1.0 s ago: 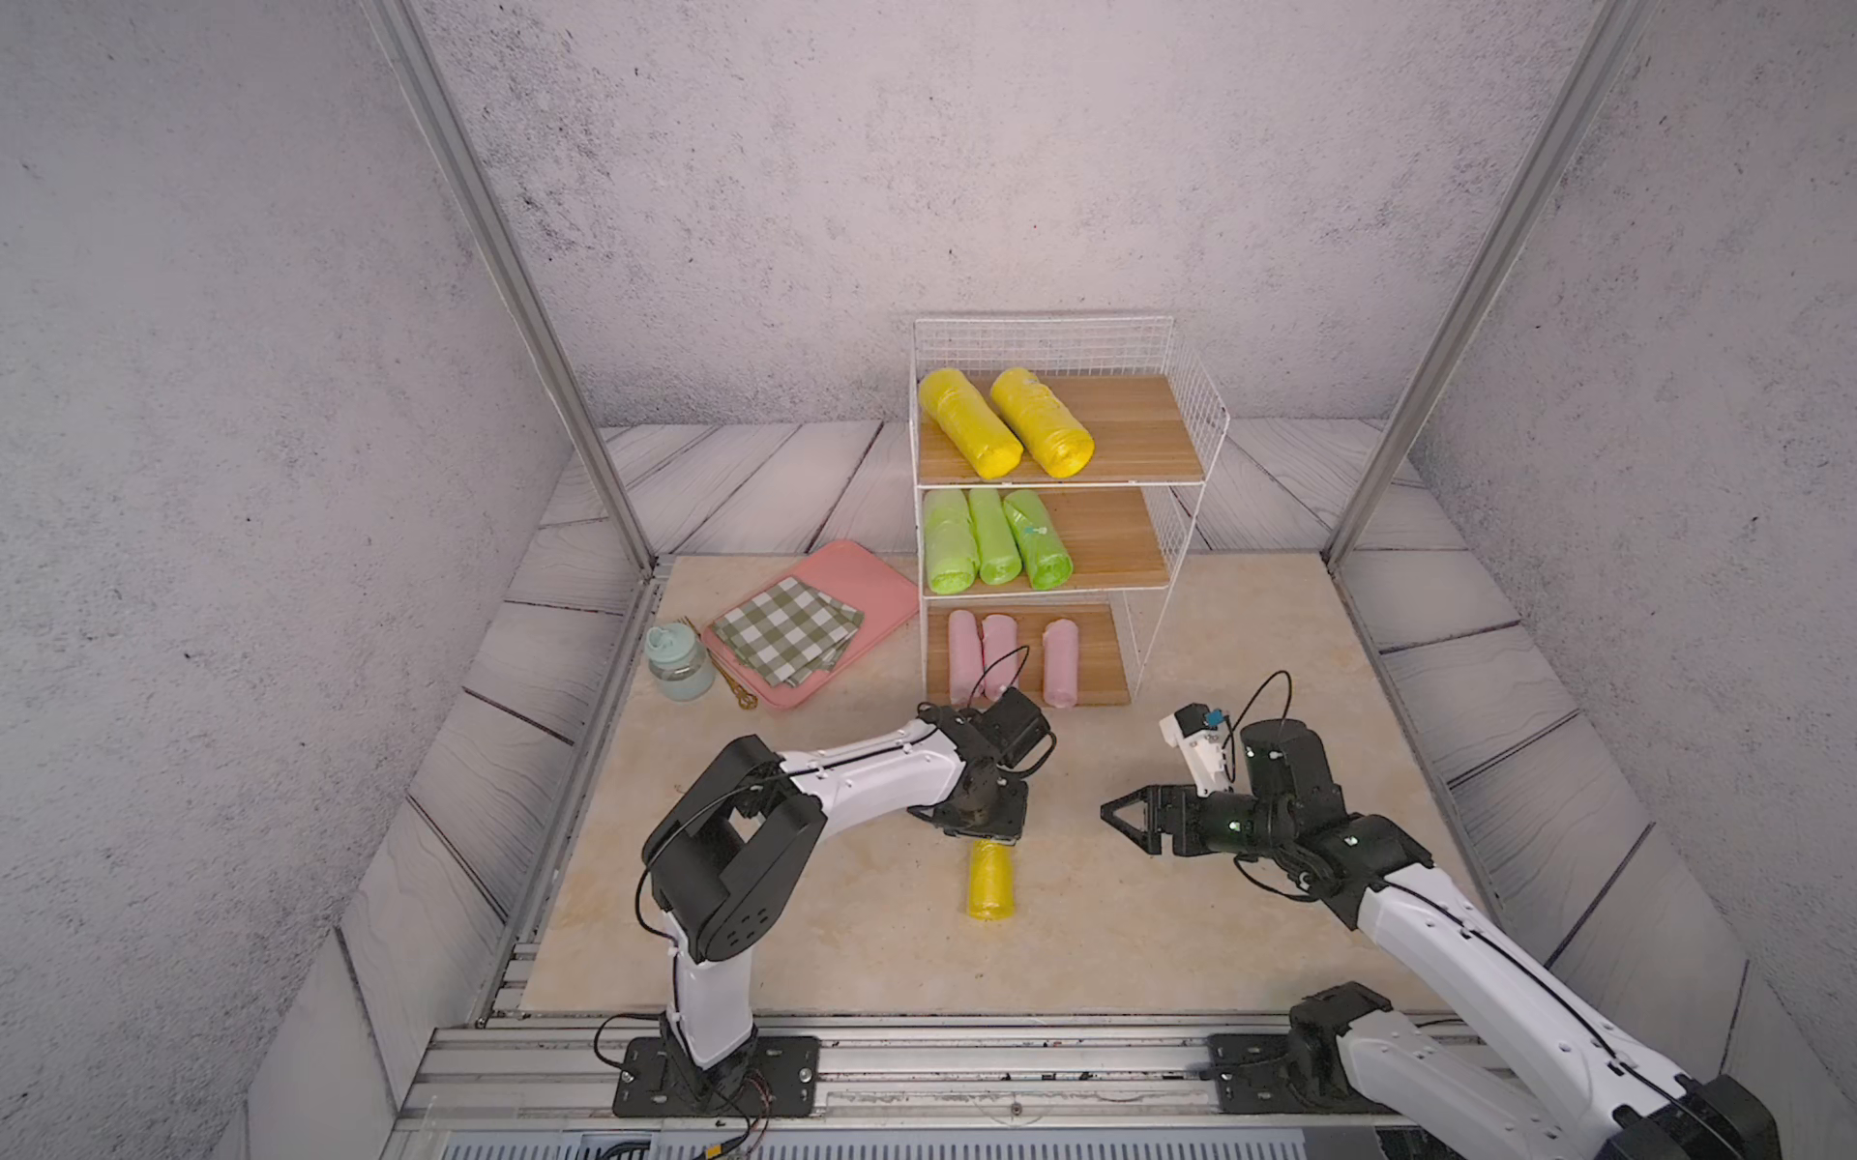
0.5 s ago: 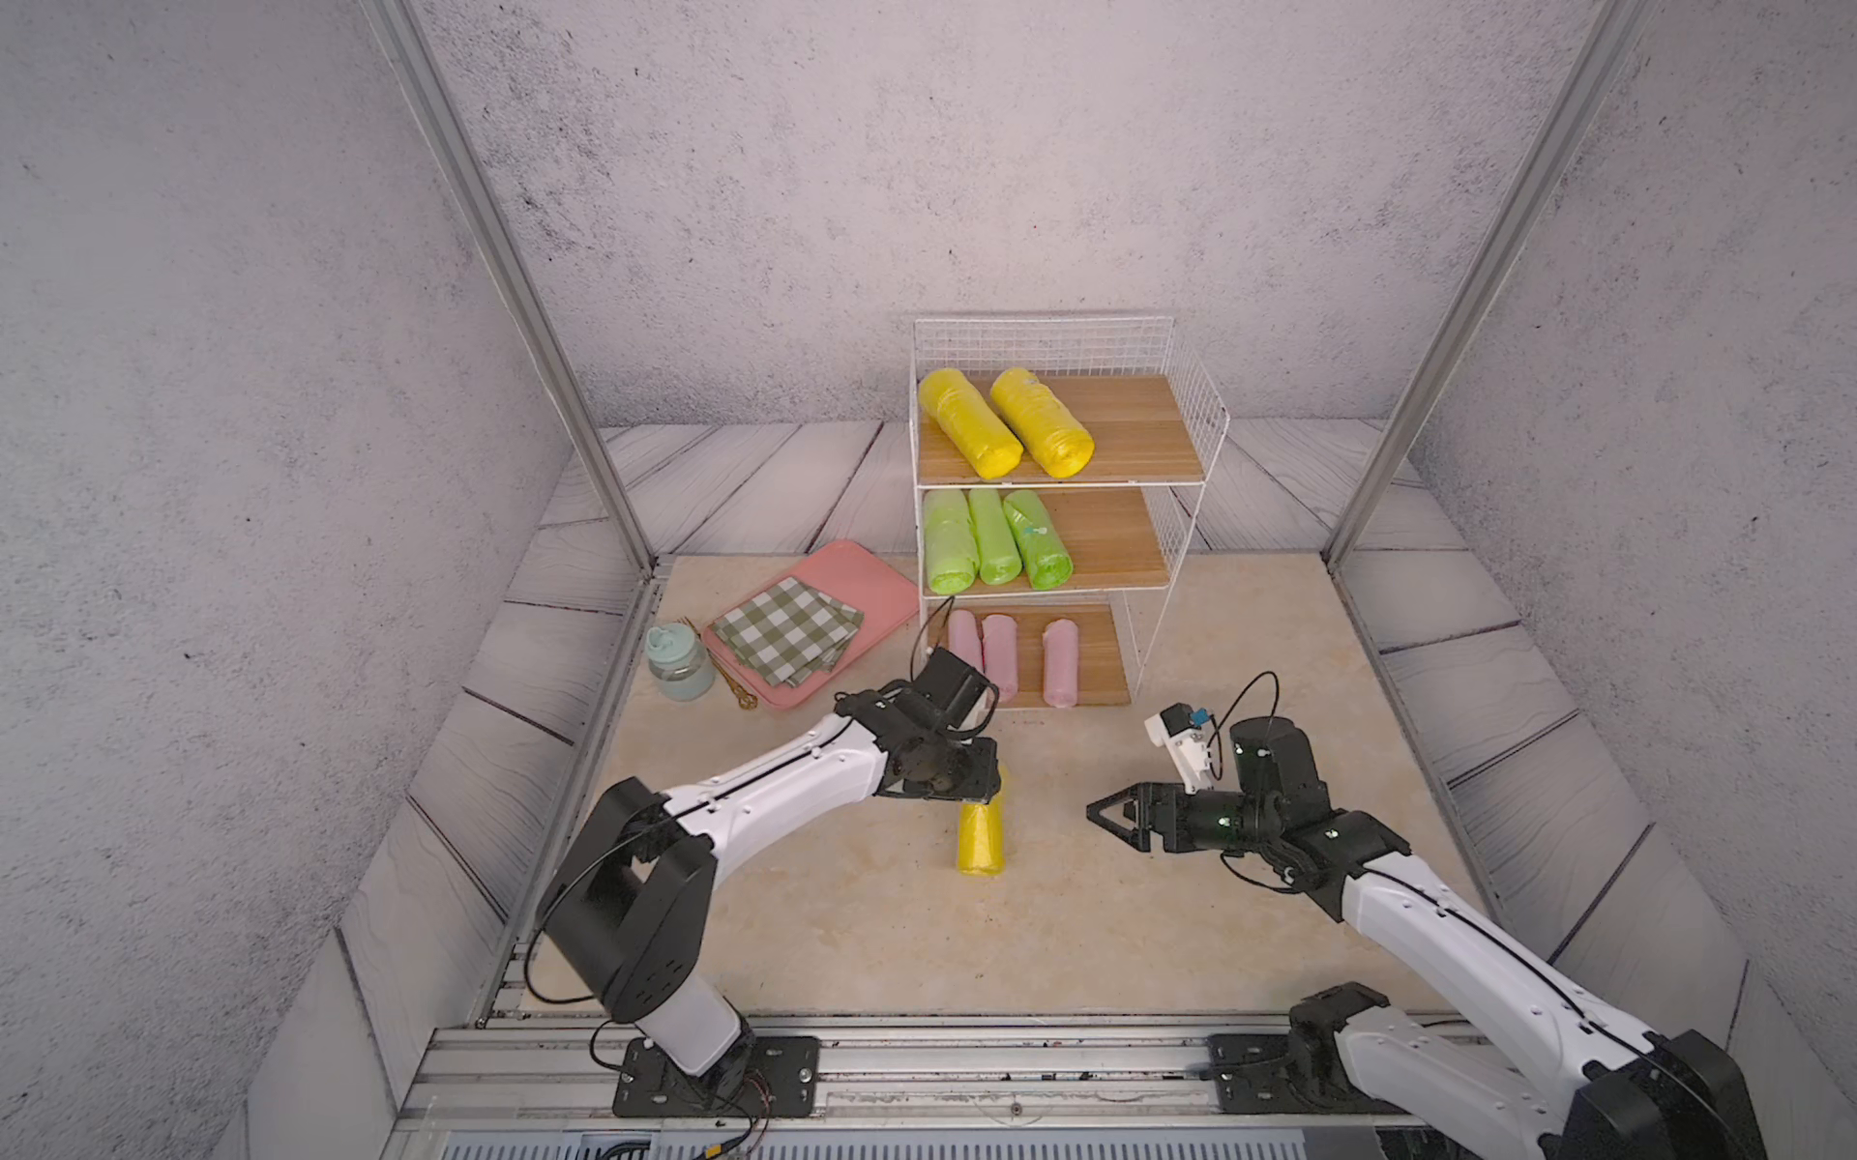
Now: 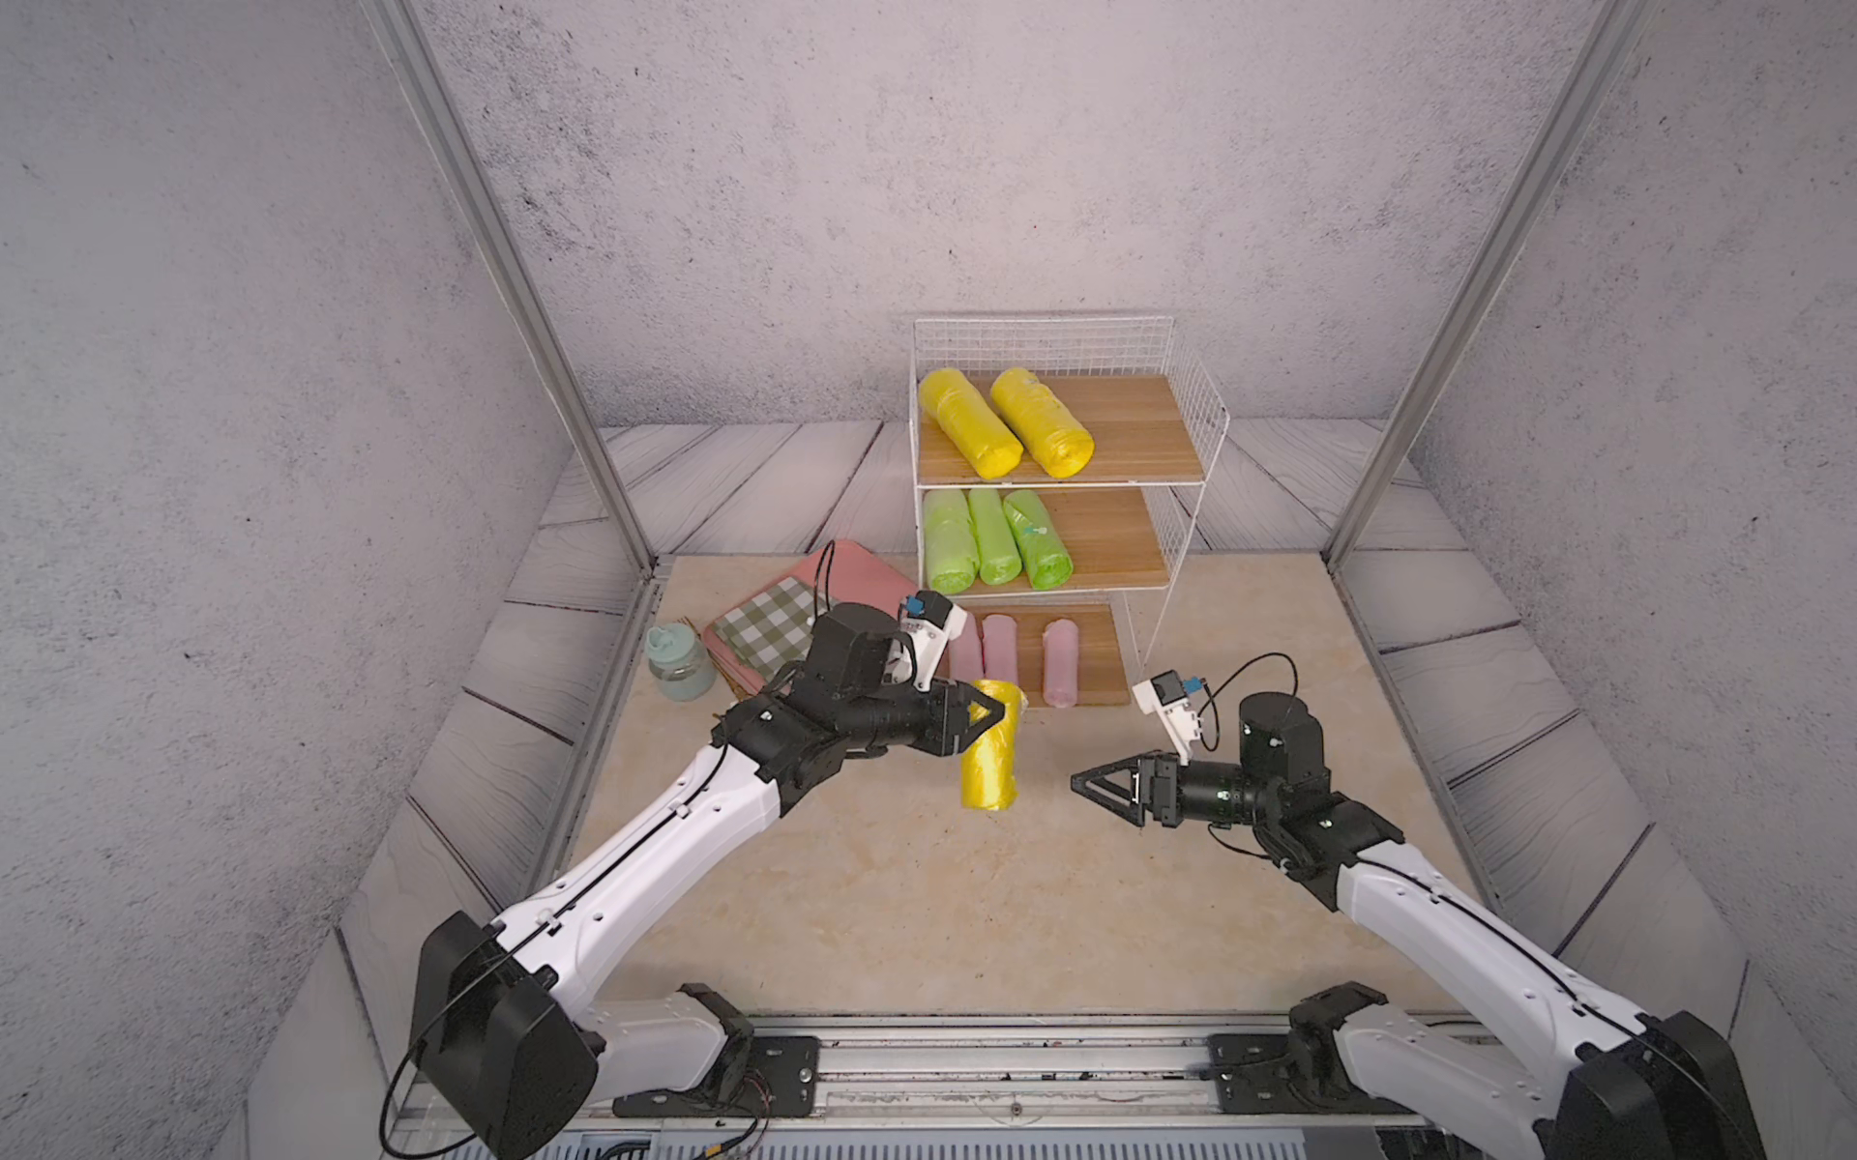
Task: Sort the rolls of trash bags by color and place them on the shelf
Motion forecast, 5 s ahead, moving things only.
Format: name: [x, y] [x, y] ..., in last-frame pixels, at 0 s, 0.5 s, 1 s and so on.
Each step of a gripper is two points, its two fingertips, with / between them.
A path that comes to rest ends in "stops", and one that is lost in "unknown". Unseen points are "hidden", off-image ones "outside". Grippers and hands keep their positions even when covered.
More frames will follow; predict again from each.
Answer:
yellow trash bag roll: [992, 745] [1007, 716] [1013, 705] [1016, 704] [1023, 687] [1062, 613] [1102, 540] [1119, 485] [1121, 443] [1123, 400] [1113, 403]
robot's left gripper: [981, 705]/[1002, 710] [998, 673]/[1015, 679] [1006, 661]/[1022, 668] [1007, 659]/[1022, 666] [999, 655]/[1021, 666] [959, 643]/[1006, 669] [927, 653]/[978, 686] [906, 650]/[964, 687] [899, 658]/[957, 693] stops
robot's right gripper: [1072, 783]/[1090, 777] [1038, 758]/[1046, 742] [1017, 748]/[1021, 733] [1017, 740]/[1019, 732] [1020, 740]/[1024, 730] [1039, 724]/[1047, 709] [1096, 606]/[1115, 585] [1139, 484]/[1167, 471] [1124, 446]/[1151, 437] [1111, 436]/[1137, 429] [1102, 441]/[1128, 434]

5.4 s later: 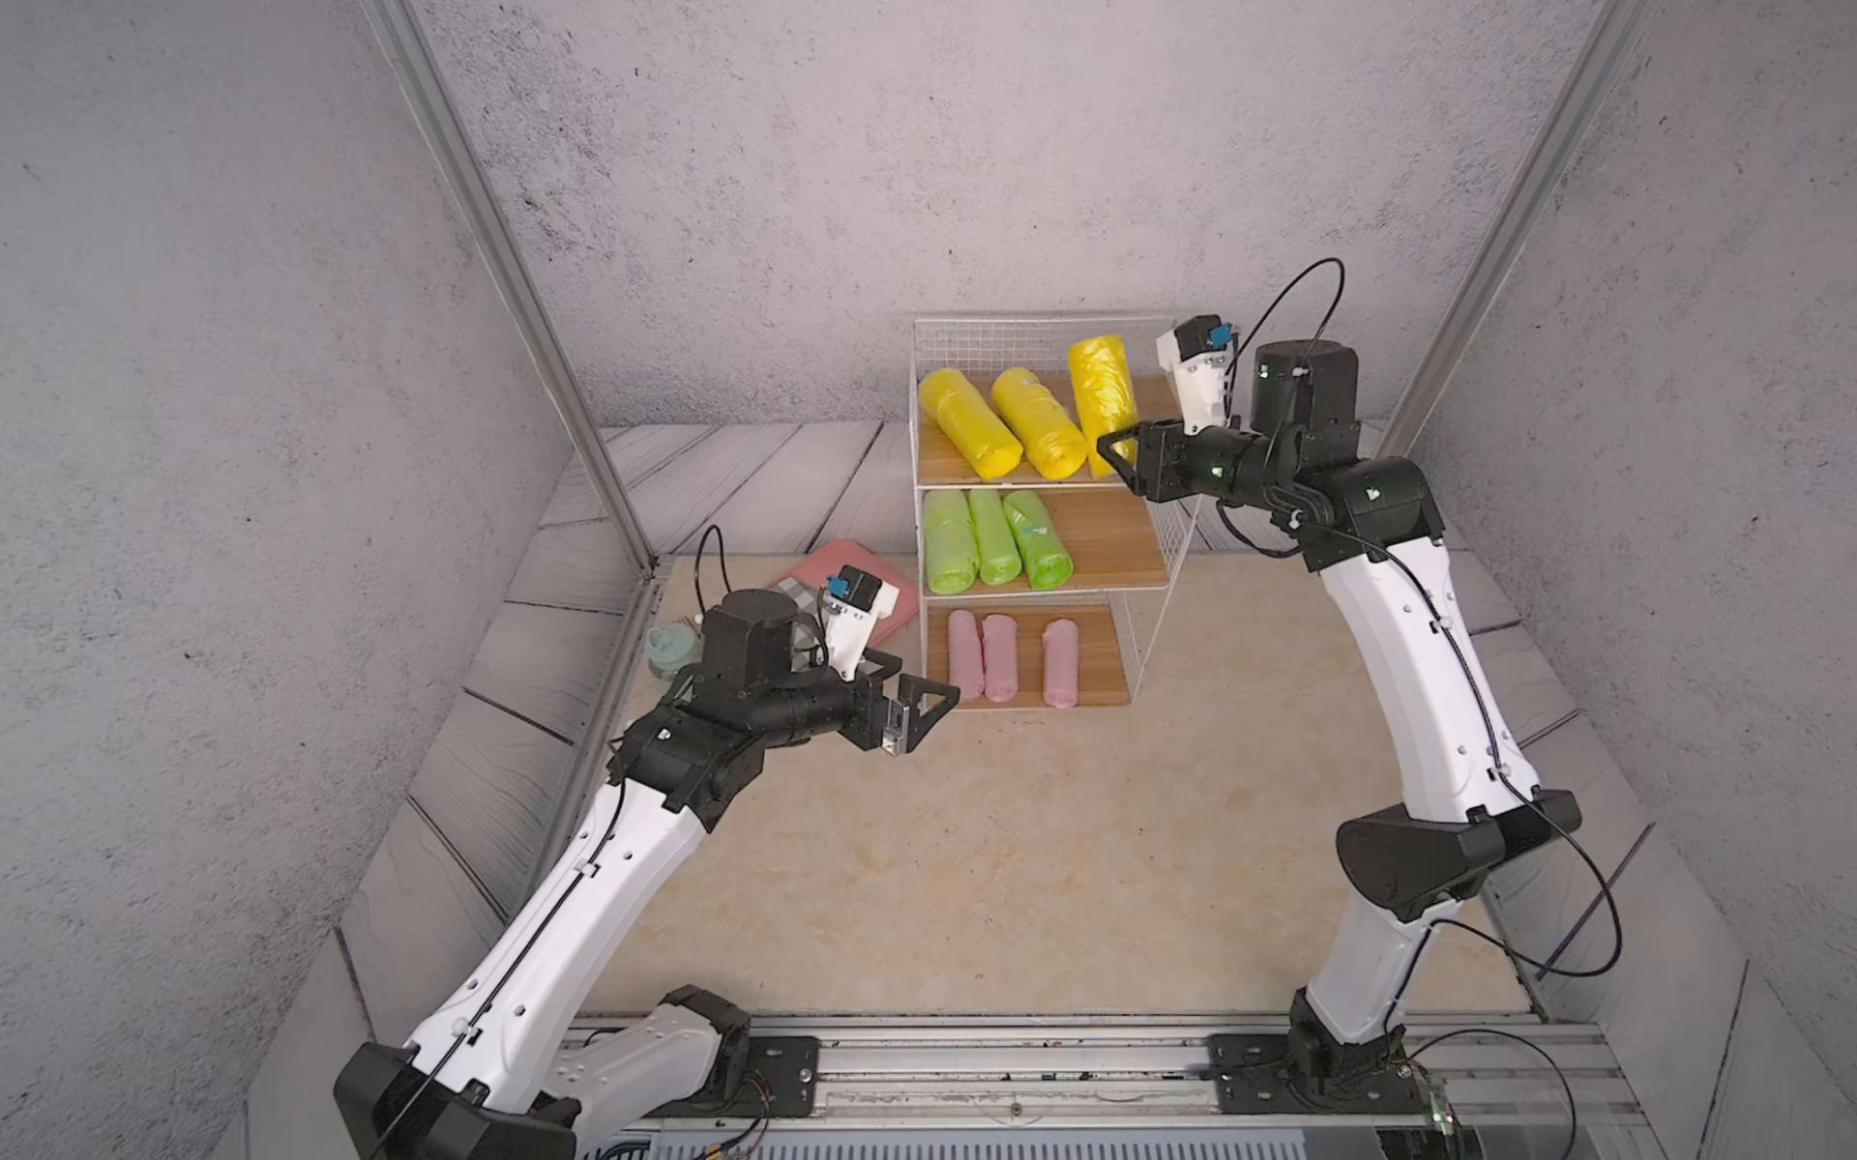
robot's left gripper: [900, 664]/[957, 694] [900, 667]/[957, 696] [891, 664]/[950, 692] [876, 653]/[938, 679] [825, 624]/[901, 647] [746, 648]/[830, 651] [674, 732]/[751, 707] [665, 747]/[737, 721] [664, 726]/[735, 704] [689, 721]/[760, 707] [692, 719]/[762, 707]
robot's right gripper: [1097, 444]/[1129, 438] [1094, 440]/[1128, 435] [1080, 438]/[1118, 435] [1088, 440]/[1142, 433] [1142, 455]/[1220, 429] [1238, 551]/[1334, 537] [1246, 680]/[1326, 692] [1233, 699]/[1308, 710] [1217, 715]/[1289, 722] [1216, 701]/[1288, 707] [1216, 701]/[1287, 707]

